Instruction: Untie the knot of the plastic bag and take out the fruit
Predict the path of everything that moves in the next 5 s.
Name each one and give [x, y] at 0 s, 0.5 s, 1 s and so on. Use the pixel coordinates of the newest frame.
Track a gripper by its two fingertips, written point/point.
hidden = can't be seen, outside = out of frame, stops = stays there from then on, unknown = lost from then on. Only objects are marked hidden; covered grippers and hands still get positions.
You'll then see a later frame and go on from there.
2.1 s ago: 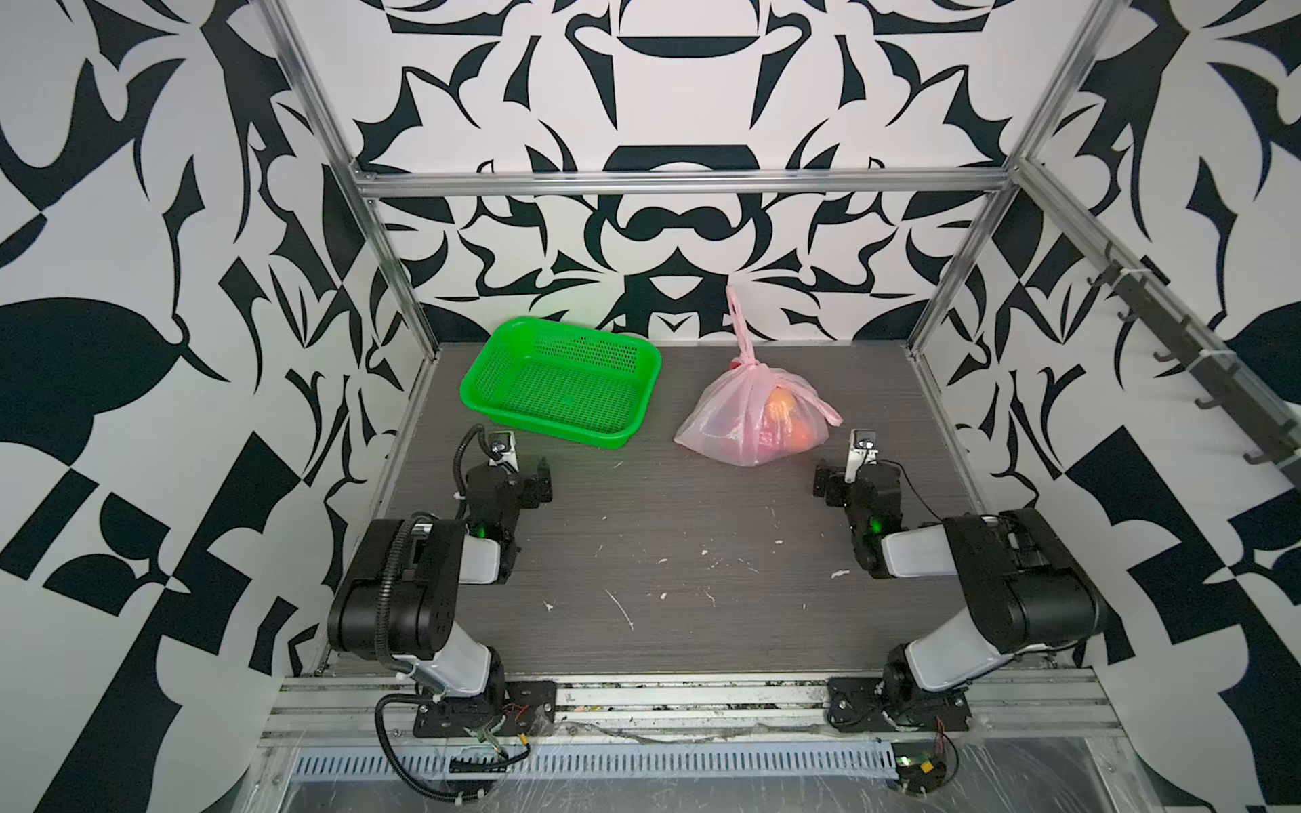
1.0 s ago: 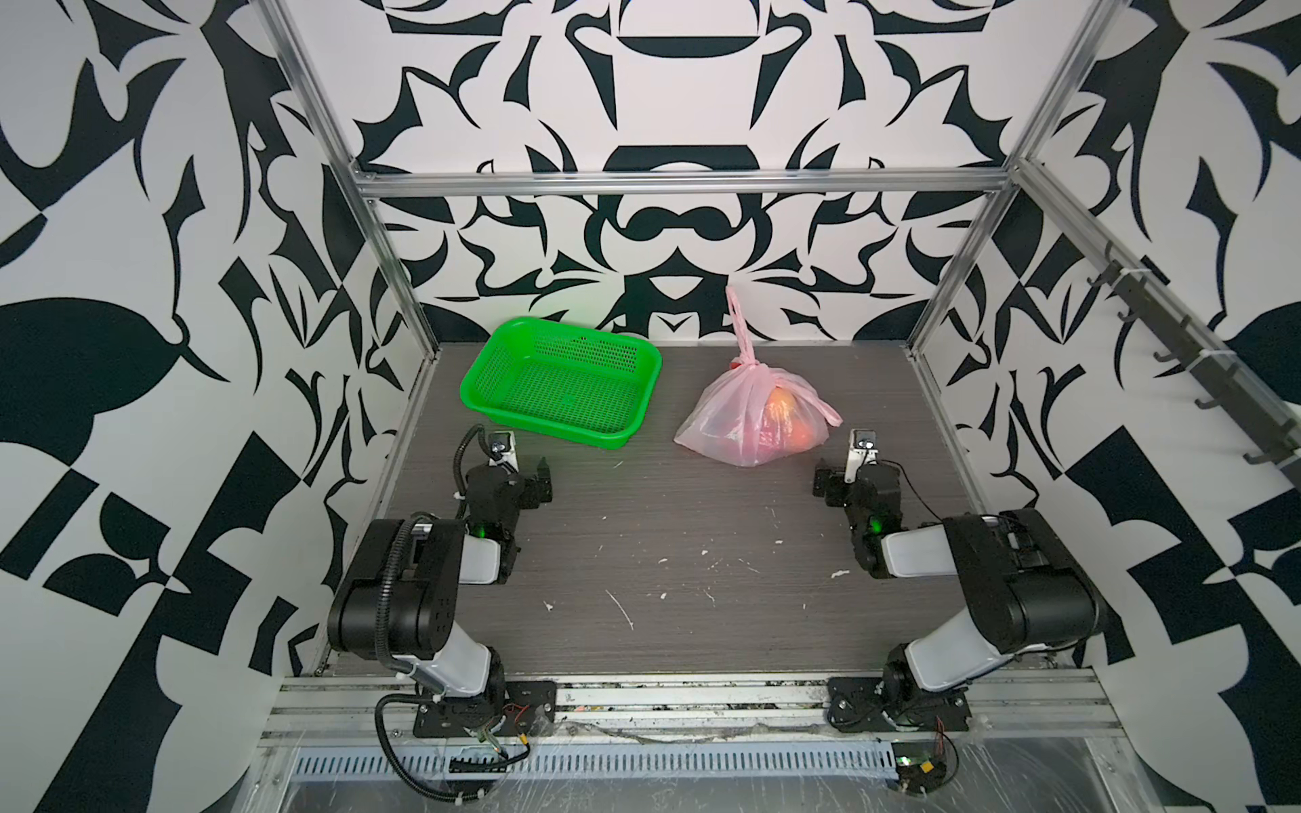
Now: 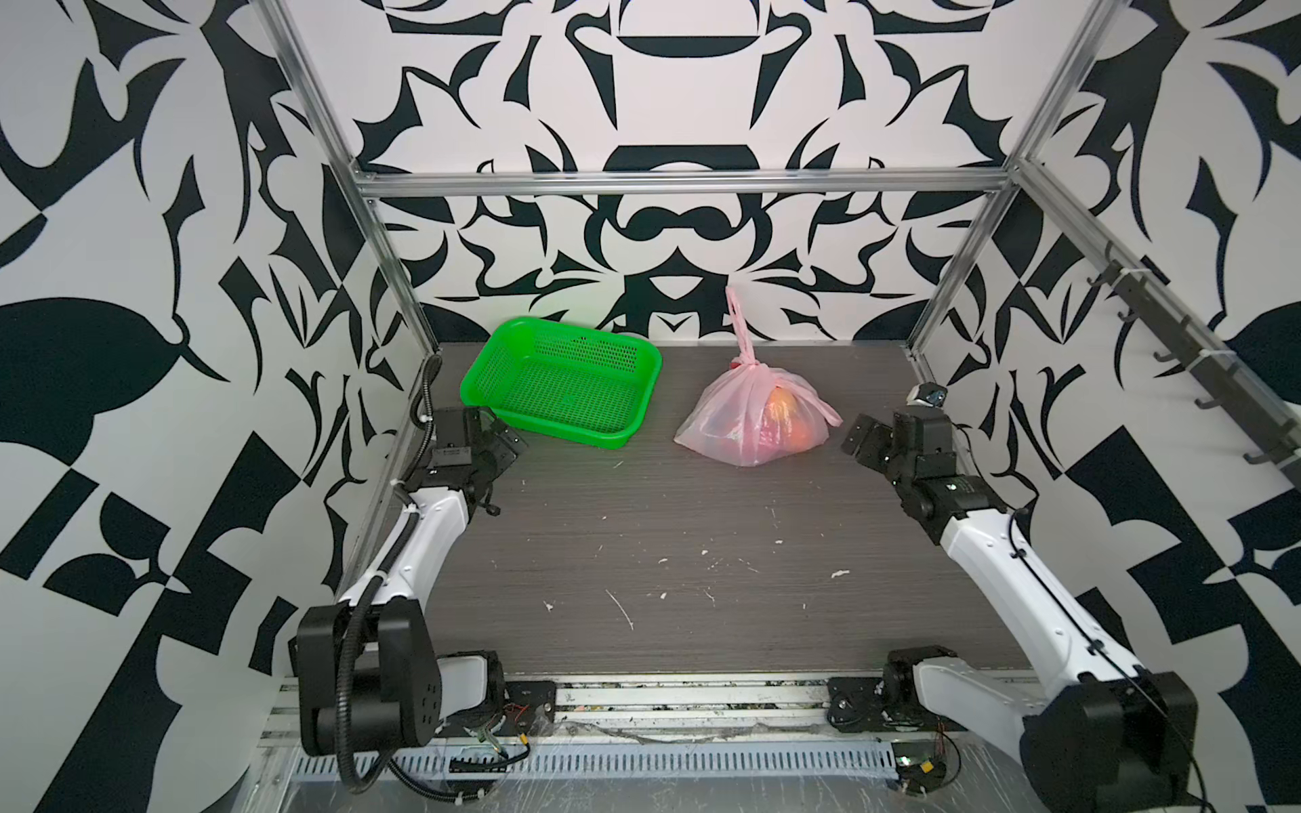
green plastic basket: [561, 382] [561, 382] [561, 382] [561, 382] [572, 410] [583, 438] [613, 477] [673, 531] [720, 539] [741, 527] [746, 526]
left gripper: [502, 429]/[518, 447] [520, 402]/[541, 421] [531, 398]/[545, 413] [533, 409]/[541, 419] [529, 430]/[538, 440] [526, 451]/[534, 461] [545, 478]/[553, 487] [595, 515]/[603, 522] [644, 512]/[652, 516] [665, 500]/[673, 504] [672, 500]/[680, 504]
right gripper: [846, 439]/[862, 419] [827, 455]/[840, 429] [823, 459]/[833, 431] [811, 459]/[823, 431] [799, 463]/[810, 435] [788, 467]/[797, 439] [784, 467]/[792, 438] [794, 460]/[802, 432] [807, 456]/[815, 427] stops

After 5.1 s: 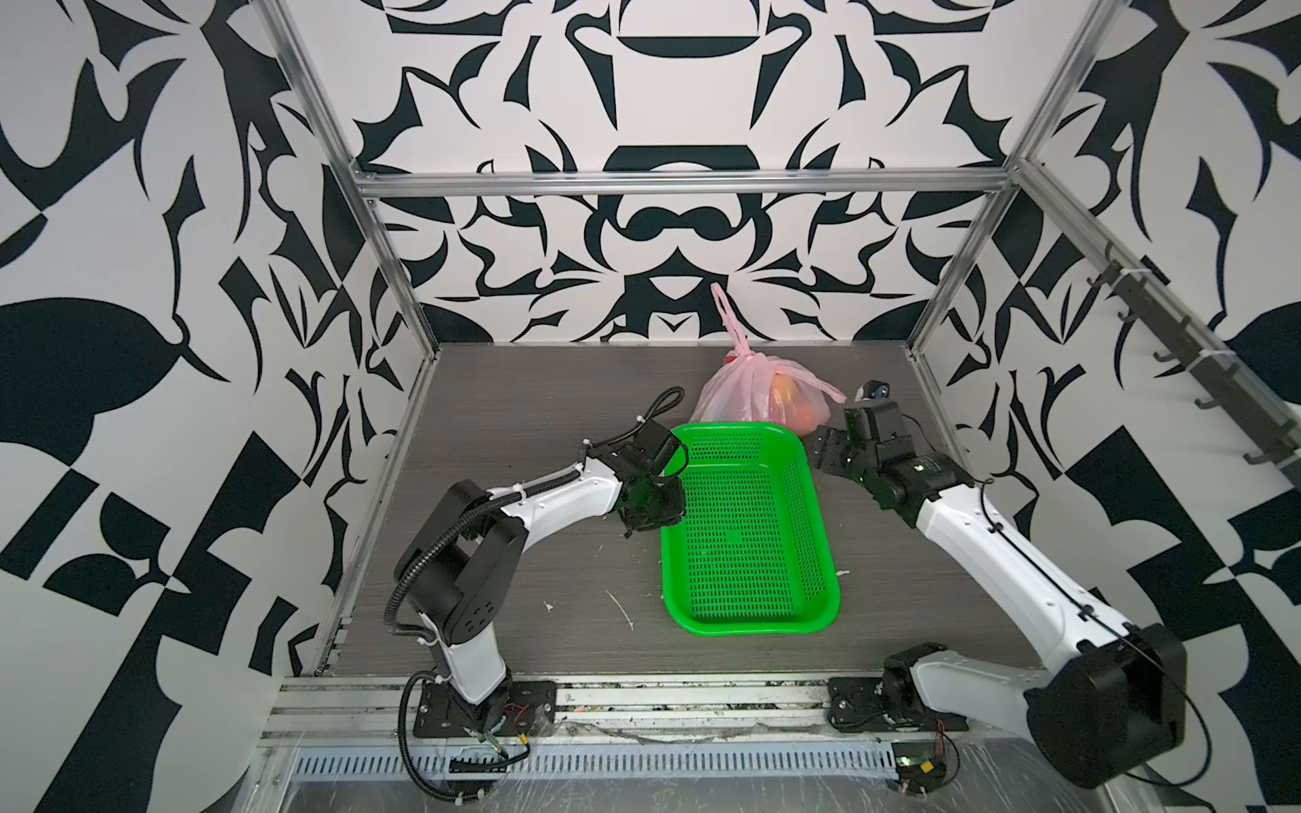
pink plastic bag: [760, 394] [760, 394] [760, 394] [759, 394] [756, 394] [747, 394] [720, 391] [672, 405] [631, 445] [590, 484] [564, 510]
small orange fruit: [803, 419] [803, 419] [803, 419] [803, 419] hidden hidden hidden hidden hidden hidden [620, 520]
red dragon fruit: [758, 417] [758, 417] [758, 417] [758, 417] [757, 417] [751, 416] [726, 412] [679, 424] [641, 466] [604, 507] [579, 534]
left gripper: [673, 500]/[681, 504] [680, 507]/[688, 511] [681, 508]/[690, 515] [683, 508]/[693, 524] [668, 498]/[679, 521] [625, 476]/[636, 504] [575, 460]/[590, 485] [542, 444]/[559, 466] [538, 433]/[553, 451] [535, 422]/[547, 435] [533, 421]/[542, 431]
right gripper: [815, 459]/[821, 431] [812, 459]/[820, 431] [805, 459]/[814, 430] [797, 449]/[806, 419] [773, 419]/[782, 393] [733, 389]/[739, 367] [700, 377]/[705, 363] [650, 388]/[655, 378] [614, 423]/[619, 413] [577, 458]/[583, 448] [557, 479]/[563, 469]

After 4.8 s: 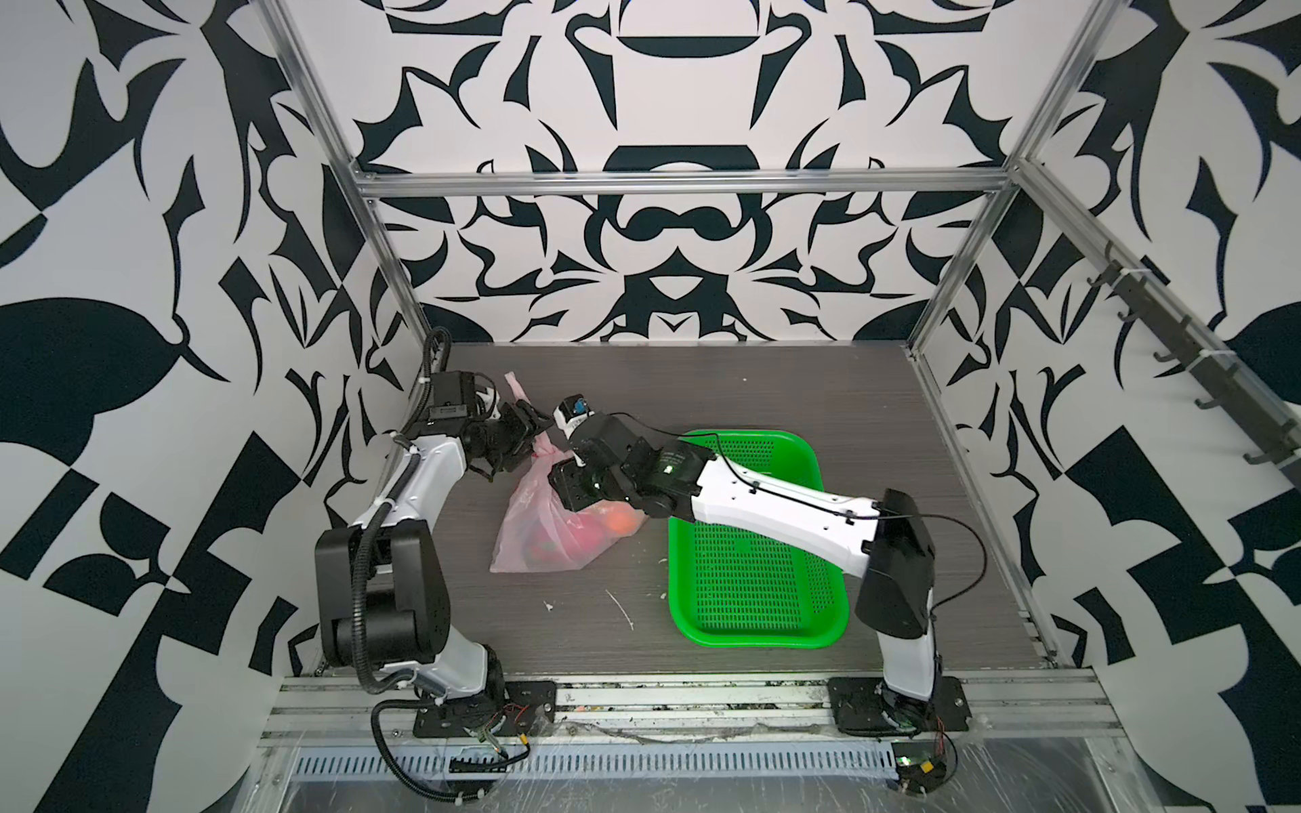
left gripper: [533, 415]/[543, 425] [533, 434]/[541, 443] [534, 454]/[540, 461] [535, 474]/[539, 480] [537, 474]/[541, 480] [537, 461]/[541, 467] [537, 461]/[541, 467] [544, 461]/[548, 467] [534, 464]/[538, 471] [502, 472]/[506, 478] [493, 470]/[497, 476]
right gripper: [553, 482]/[559, 472] [566, 472]/[572, 464] [579, 463]/[585, 457] [592, 453]/[598, 449] [585, 461]/[592, 457] [589, 461]/[596, 457] [596, 457]/[602, 453] [596, 457]/[602, 453] [604, 455]/[609, 450] [624, 450]/[628, 443] [643, 457]/[647, 448]

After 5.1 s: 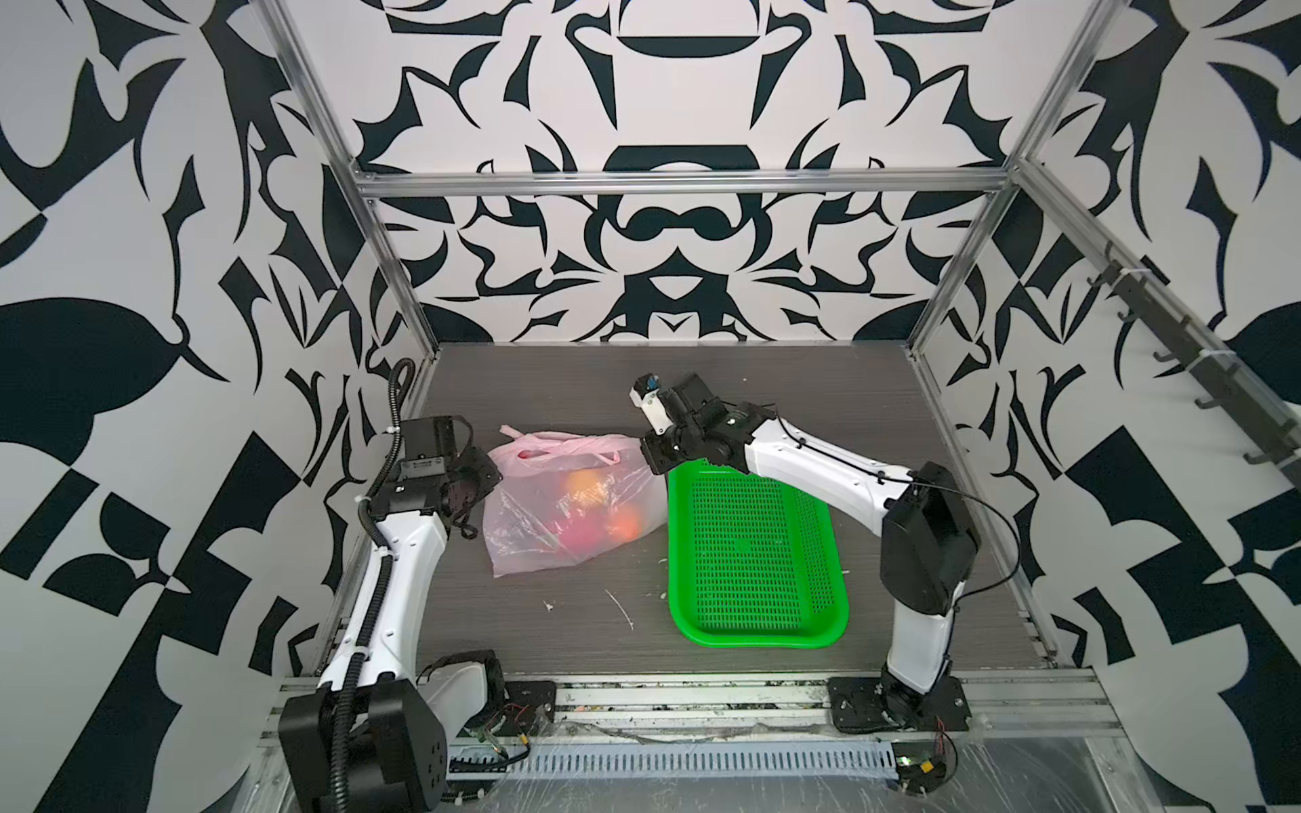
left gripper: [492, 470]/[496, 476] [499, 467]/[503, 474] [500, 467]/[504, 474] [506, 464]/[511, 473] [522, 454]/[530, 473] [538, 445]/[548, 472] [557, 436]/[566, 462] [577, 428]/[585, 447] [598, 420]/[604, 431] stops
right gripper: [646, 459]/[650, 449] [600, 474]/[587, 451] [583, 476]/[568, 455] [590, 469]/[578, 452] [606, 458]/[601, 445] [622, 447]/[623, 438] [629, 441]/[633, 433] [630, 439]/[634, 431] [632, 436]/[636, 428] [635, 433]/[639, 425] [640, 429]/[644, 421]

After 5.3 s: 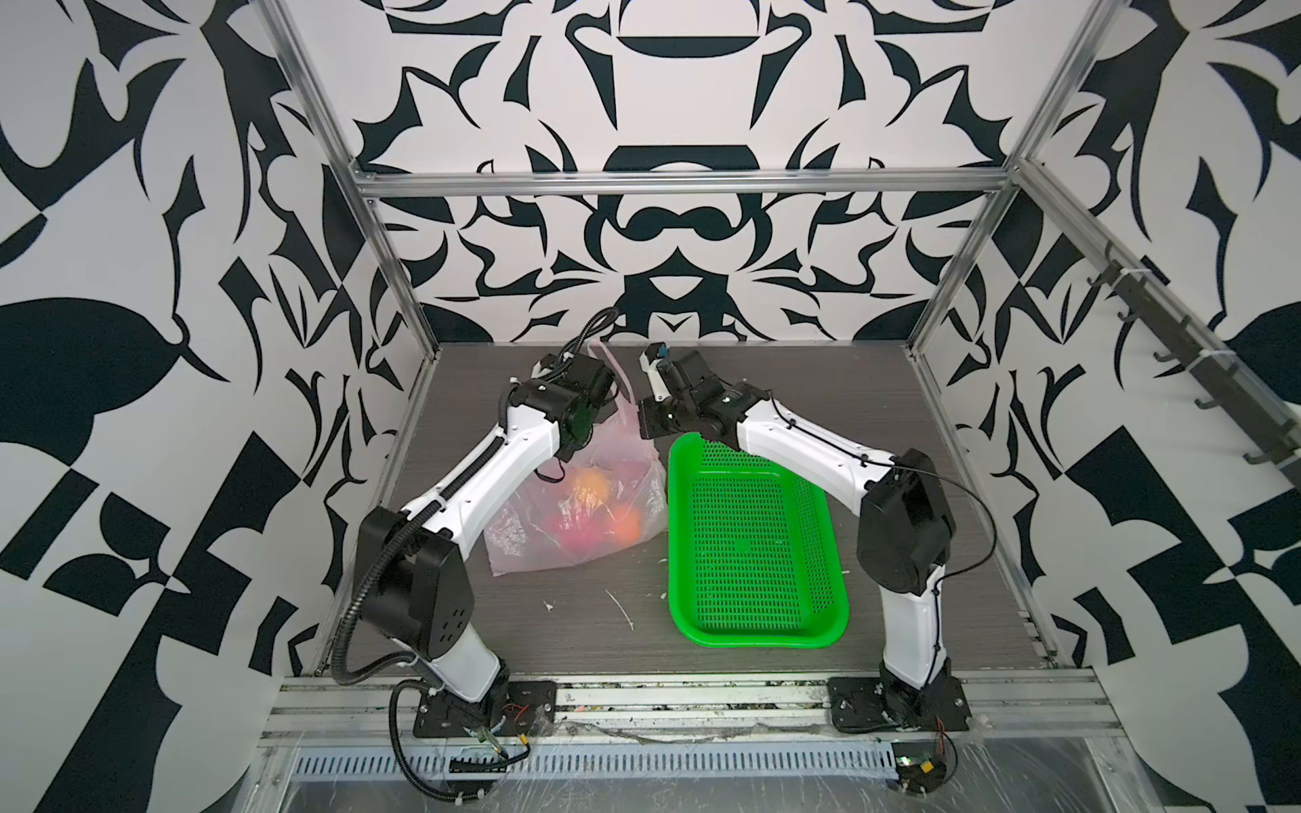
pink plastic bag: [579, 490] [579, 495] [579, 499] [579, 501] [578, 503] [578, 505] [574, 491] [567, 465] [561, 439] [562, 457] [563, 475]
yellow-orange fruit: [589, 488] [589, 488] [589, 488] [589, 488] hidden hidden hidden hidden [577, 451] stops
small orange fruit: [622, 524] [622, 524] [622, 524] [623, 525] [624, 525] [626, 526] [622, 516] [615, 499] [608, 482] stops
red dragon fruit: [579, 533] [579, 530] [579, 525] [577, 519] [577, 514] [577, 510] [574, 502] [569, 491] stops
left gripper: [600, 415]/[606, 421] [572, 446]/[577, 454] [553, 471]/[557, 479] [548, 481]/[552, 489] [545, 485]/[550, 493] [542, 488]/[548, 497] [535, 467]/[541, 475] [526, 430]/[531, 438] [516, 392]/[520, 400] [518, 433]/[522, 441] [519, 474]/[523, 482]
right gripper: [642, 427]/[646, 419] [625, 442]/[629, 434] [607, 456]/[611, 448] [597, 464]/[601, 456] [594, 465]/[598, 457] [591, 467]/[595, 459] [589, 450]/[594, 442] [589, 421]/[594, 413] [589, 392]/[594, 384] [600, 430]/[603, 421] [610, 467]/[612, 458]

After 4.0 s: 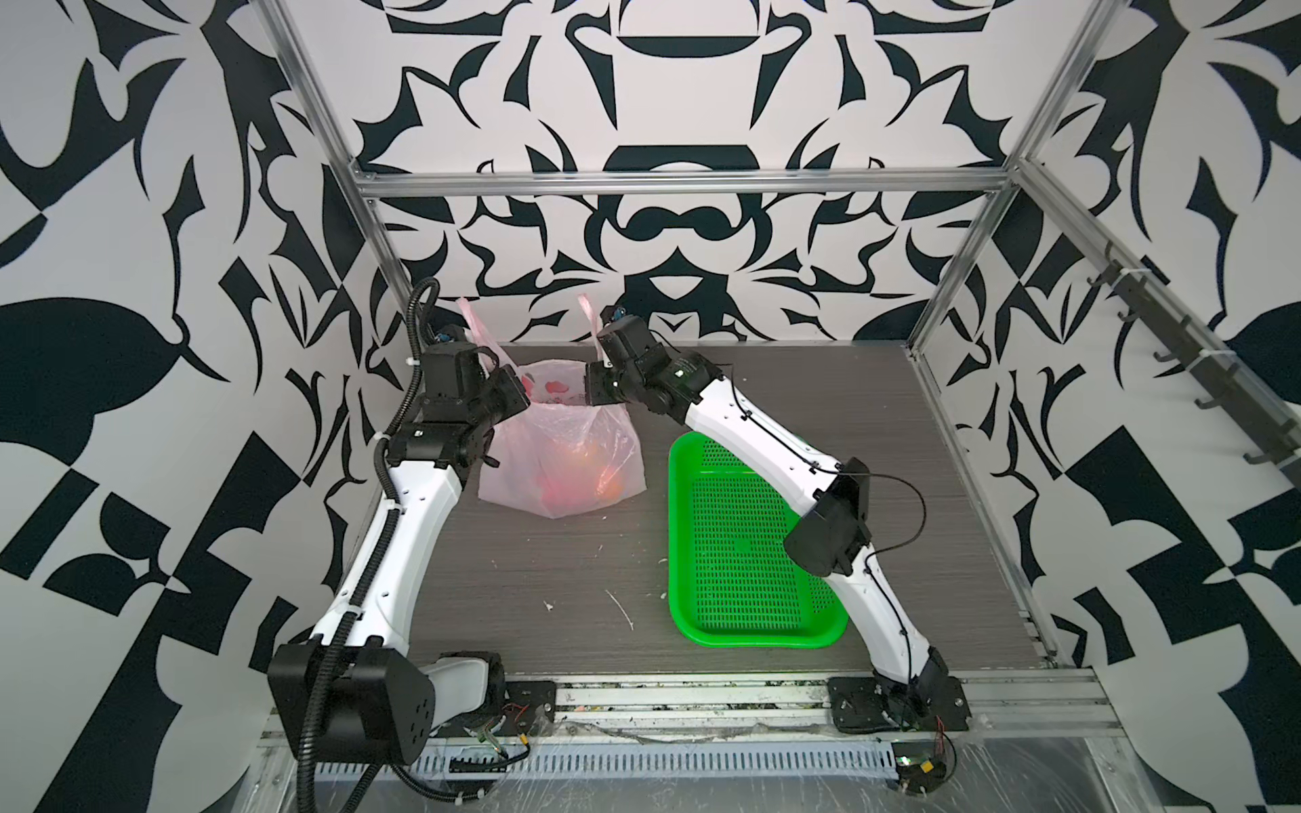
pink plastic bag: [561, 439] [562, 457] [563, 475] [559, 486] [564, 482] [567, 481] [566, 484] stops
left gripper: [516, 392]/[520, 400] [518, 433]/[522, 441] [519, 474]/[523, 482] [520, 498]/[524, 506] [518, 499]/[522, 507] [517, 502]/[521, 510] [519, 506]/[523, 515] [520, 510]/[524, 518] stops
right gripper: [589, 392]/[594, 384] [600, 430]/[603, 421] [610, 467]/[612, 458] [620, 506]/[614, 480] [573, 549]/[558, 520] [546, 561]/[527, 531] [549, 525]/[532, 498] [551, 496]/[537, 472] [559, 486]/[541, 459] [589, 468]/[575, 439] [583, 472]/[567, 445]

